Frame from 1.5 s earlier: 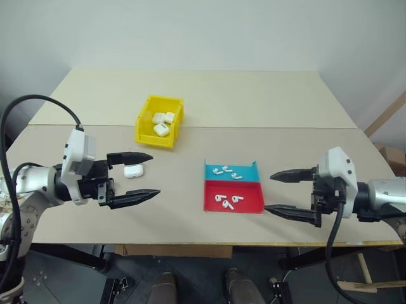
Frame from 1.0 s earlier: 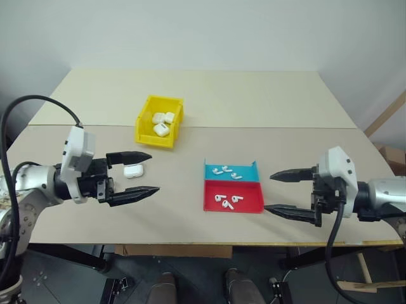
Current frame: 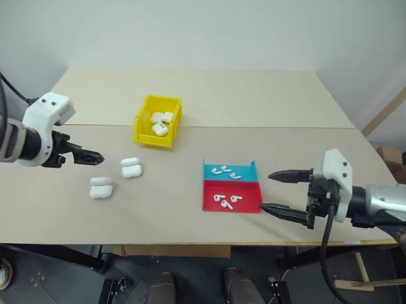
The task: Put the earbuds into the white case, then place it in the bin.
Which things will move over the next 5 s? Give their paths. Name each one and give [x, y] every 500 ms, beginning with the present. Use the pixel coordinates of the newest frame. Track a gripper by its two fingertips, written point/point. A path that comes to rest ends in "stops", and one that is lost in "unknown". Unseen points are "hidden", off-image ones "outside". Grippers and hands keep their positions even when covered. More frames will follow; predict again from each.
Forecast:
white earbud charging case: [102, 188] [103, 188] [104, 187] [101, 176] [101, 141] [169, 161] [187, 182] [188, 185] [187, 187] [186, 190] [188, 156]
white earbud: [237, 199] [237, 199] [237, 199] [237, 199] [237, 199] [237, 199] [237, 199] [237, 199] [237, 199] [237, 198] [234, 137]
left gripper: [101, 157]/[104, 160] [104, 164]/[109, 171] [107, 172]/[115, 182] [105, 170]/[116, 180] [101, 139]/[119, 152] [169, 154]/[180, 178] [188, 171]/[195, 202] [189, 173]/[197, 204] [188, 175]/[196, 206] [187, 177]/[195, 209] [188, 148]/[200, 177]
right gripper: [268, 177]/[258, 205] [268, 176]/[259, 205] [269, 175]/[260, 204] [268, 175]/[260, 204] [264, 174]/[256, 202] [253, 168]/[249, 195] [244, 187]/[242, 201] [238, 193]/[239, 202] [235, 195]/[237, 203] [235, 196]/[237, 201] [232, 137]/[230, 141]

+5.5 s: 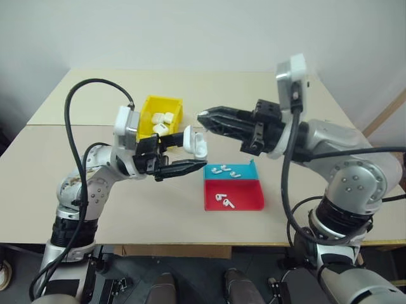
white earbud charging case: [195, 143] [196, 142] [197, 143] [197, 142] [196, 143] [193, 143] [191, 144] [192, 147] [192, 143] [192, 140] [197, 134]
white earbud: [203, 114] [194, 125] [198, 127] [202, 135] [201, 136] [198, 136] [196, 137] [197, 140] [197, 137] [197, 133] [201, 128]
white earbud: [235, 175] [235, 175] [235, 175] [235, 175] [230, 174] [232, 174] [232, 174] [232, 174] [238, 145] [244, 117] [210, 127]
left gripper: [195, 137]/[207, 163] [196, 137]/[208, 162] [197, 137]/[210, 163] [197, 137]/[210, 162] [196, 137]/[209, 163] [193, 137]/[206, 163] [192, 139]/[204, 165] [192, 142]/[204, 167] [192, 138]/[205, 164] [192, 134]/[205, 160] [197, 130]/[210, 155]
right gripper: [199, 114]/[197, 118] [192, 122]/[188, 129] [197, 123]/[192, 130] [207, 115]/[193, 141] [232, 137]/[230, 154] [232, 163]/[230, 172] [232, 168]/[232, 176] [231, 170]/[232, 176] [237, 143]/[236, 148] [242, 115]/[240, 120] [209, 125]/[205, 132]

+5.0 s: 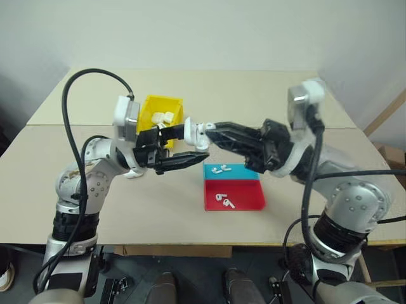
white earbud charging case: [197, 134] [197, 138] [197, 140] [198, 140] [198, 140] [198, 139] [198, 137] [201, 134] [204, 141] [207, 147] [209, 149]
white earbud: [210, 127] [204, 133] [195, 137] [199, 137] [200, 136] [200, 136] [202, 138] [207, 140] hidden hidden hidden
left gripper: [197, 130]/[210, 155] [197, 134]/[210, 158] [198, 135]/[210, 160] [198, 135]/[210, 160] [198, 135]/[210, 160] [198, 134]/[210, 158] [198, 133]/[210, 156] [201, 129]/[213, 155] [205, 134]/[214, 160] [209, 139]/[214, 165] [211, 140]/[214, 167]
right gripper: [209, 125]/[205, 132] [204, 129]/[200, 137] [196, 133]/[190, 143] [200, 133]/[194, 142] [201, 132]/[195, 141] [200, 132]/[195, 141] [201, 131]/[190, 160] [226, 145]/[219, 172] [218, 140]/[215, 158] [210, 136]/[210, 144] [214, 136]/[215, 140]

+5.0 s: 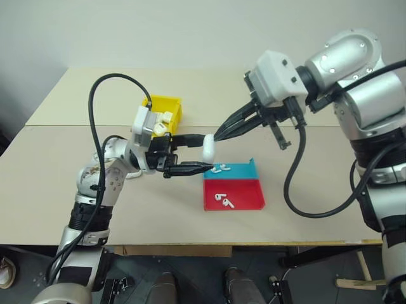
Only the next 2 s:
white earbud charging case: [209, 149] [190, 125] [159, 88] [160, 114] [159, 125]
left gripper: [211, 140]/[214, 167] [189, 119]/[199, 140] [152, 91]/[168, 93] [151, 101]/[173, 102] [156, 120]/[175, 137]
right gripper: [214, 136]/[215, 140] [246, 139]/[245, 141] [228, 138]/[228, 141] [229, 139]/[228, 142] [239, 154]/[238, 156]

